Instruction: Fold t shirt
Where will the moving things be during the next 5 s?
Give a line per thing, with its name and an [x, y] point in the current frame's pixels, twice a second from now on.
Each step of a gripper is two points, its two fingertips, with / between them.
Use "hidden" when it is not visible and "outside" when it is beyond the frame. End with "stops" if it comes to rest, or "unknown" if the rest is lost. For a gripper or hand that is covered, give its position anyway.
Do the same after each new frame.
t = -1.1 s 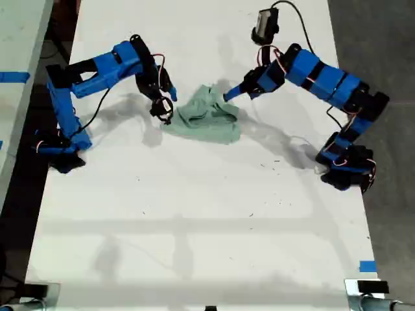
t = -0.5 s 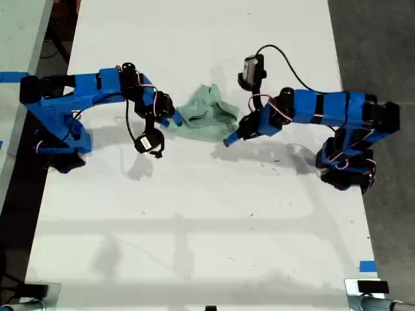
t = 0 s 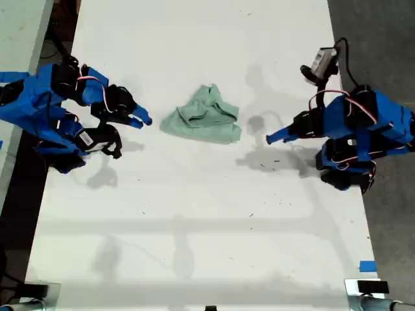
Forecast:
robot's left gripper: [146, 125]/[149, 123] [122, 132]/[124, 130] [120, 138]/[120, 137] [137, 148]/[137, 147] [140, 153]/[141, 153] [139, 159]/[141, 158] [134, 171]/[136, 171] stops
robot's right gripper: [281, 139]/[270, 138] [288, 156]/[282, 154] [286, 169]/[276, 168] [283, 173]/[272, 174] [282, 173]/[272, 175] [278, 172]/[274, 178] [278, 172]/[275, 177] stops

